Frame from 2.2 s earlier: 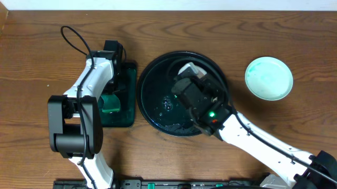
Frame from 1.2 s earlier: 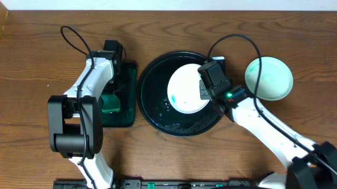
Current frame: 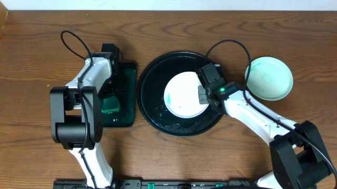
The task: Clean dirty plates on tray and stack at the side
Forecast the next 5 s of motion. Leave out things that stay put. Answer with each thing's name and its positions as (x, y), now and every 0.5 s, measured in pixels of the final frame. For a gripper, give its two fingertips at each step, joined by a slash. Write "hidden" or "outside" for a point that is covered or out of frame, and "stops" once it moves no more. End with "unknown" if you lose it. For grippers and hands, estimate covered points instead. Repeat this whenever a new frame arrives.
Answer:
green sponge: (110, 100) (117, 95) (125, 89) (167, 93) (180, 99) (178, 102) (169, 99) (152, 90) (132, 90) (119, 97) (121, 98)
robot's left gripper: (105, 97)/(114, 94) (108, 96)/(109, 96) (127, 83)/(128, 82) (174, 83)/(175, 83) (184, 95)/(185, 95) (182, 101)/(183, 101) (162, 95)/(164, 95) (160, 76)/(162, 76) (119, 79)/(120, 78) (113, 96)/(121, 94) (108, 98)/(126, 91)
robot's right gripper: (210, 91)/(210, 91) (210, 95)/(210, 95) (207, 96)/(207, 96) stops

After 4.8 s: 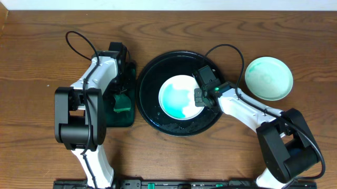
white plate: (182, 97) (184, 96) (185, 96) (183, 95) (181, 91) (181, 89) (181, 89) (182, 89) (176, 88) (176, 88) (185, 83)
robot's right gripper: (204, 97)/(204, 97) (208, 90)/(208, 90) (195, 91)/(211, 91) (204, 91)/(205, 92) (204, 87)/(204, 87) (204, 80)/(214, 79) (190, 83)/(213, 85) (193, 80)/(208, 83) (196, 84)/(196, 84) (198, 86)/(198, 86) (207, 76)/(207, 76)

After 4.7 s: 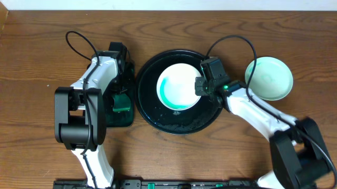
white plate: (180, 87) (189, 80) (196, 79) (204, 78) (209, 76) (203, 79) (191, 83) (210, 69) (257, 73) (279, 77) (273, 78)
robot's right gripper: (202, 82)/(202, 82) (211, 71)/(211, 71) (211, 69)/(211, 69) (213, 68)/(213, 68) (215, 66)/(215, 66) (213, 67)/(213, 67) (205, 82)/(205, 82) (233, 70)/(233, 70) (294, 85)/(294, 85) (300, 94)/(300, 94) (281, 83)/(291, 97)

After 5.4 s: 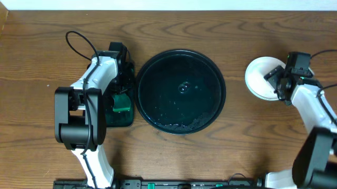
robot's left gripper: (108, 98)/(126, 91) (108, 96)/(126, 89) (108, 92)/(126, 85) (79, 75)/(103, 65) (58, 102)/(89, 94) (61, 105)/(91, 98) stops
robot's right gripper: (272, 75)/(287, 93) (249, 76)/(274, 87) (233, 92)/(261, 94) (230, 93)/(258, 94) (230, 94)/(259, 93) (230, 96)/(259, 95) (230, 95)/(259, 94) (230, 96)/(259, 96) (229, 92)/(258, 91) (245, 100)/(270, 101) (246, 109)/(270, 112)

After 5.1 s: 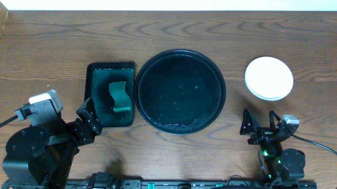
robot's left gripper: (61, 105)/(91, 98) (61, 105)/(91, 98) (61, 105)/(91, 98) (61, 105)/(91, 98) (61, 105)/(91, 98) (61, 105)/(91, 98) (61, 105)/(91, 98) (59, 106)/(88, 99) (78, 104)/(100, 98) (86, 107)/(105, 101) (93, 110)/(111, 104)
robot's right gripper: (246, 109)/(270, 112) (242, 112)/(267, 111) stops

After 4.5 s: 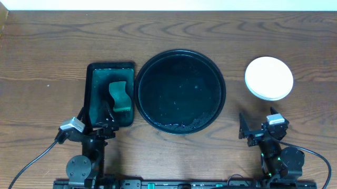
robot's left gripper: (86, 107)/(105, 101) (93, 110)/(111, 104) (94, 111)/(113, 106) stops

